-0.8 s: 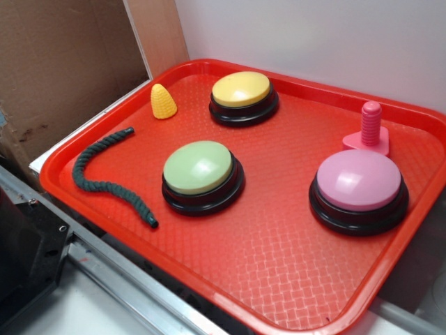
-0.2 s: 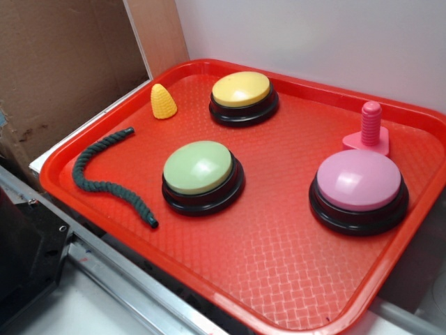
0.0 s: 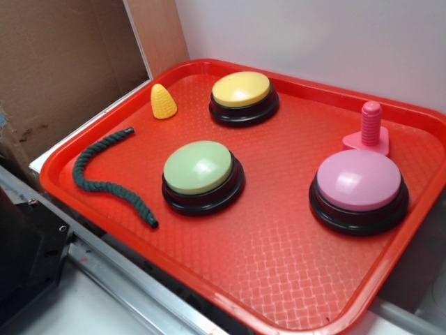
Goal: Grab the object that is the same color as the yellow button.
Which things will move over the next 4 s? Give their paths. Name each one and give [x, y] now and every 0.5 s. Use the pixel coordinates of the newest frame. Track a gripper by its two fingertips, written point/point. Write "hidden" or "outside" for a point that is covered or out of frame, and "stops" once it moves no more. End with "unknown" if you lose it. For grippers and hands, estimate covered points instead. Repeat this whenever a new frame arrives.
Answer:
yellow toy corn: [163, 103] [163, 103] [163, 103] [163, 103] [163, 103] [163, 103] [157, 103] [140, 86] [130, 75]
robot's right gripper: outside outside outside/[113, 1] [121, 17]/[133, 36] [140, 55]/[151, 77] [151, 88]/[163, 111] [156, 110]/[164, 128] [145, 112]/[155, 130] [106, 59]/[121, 76]

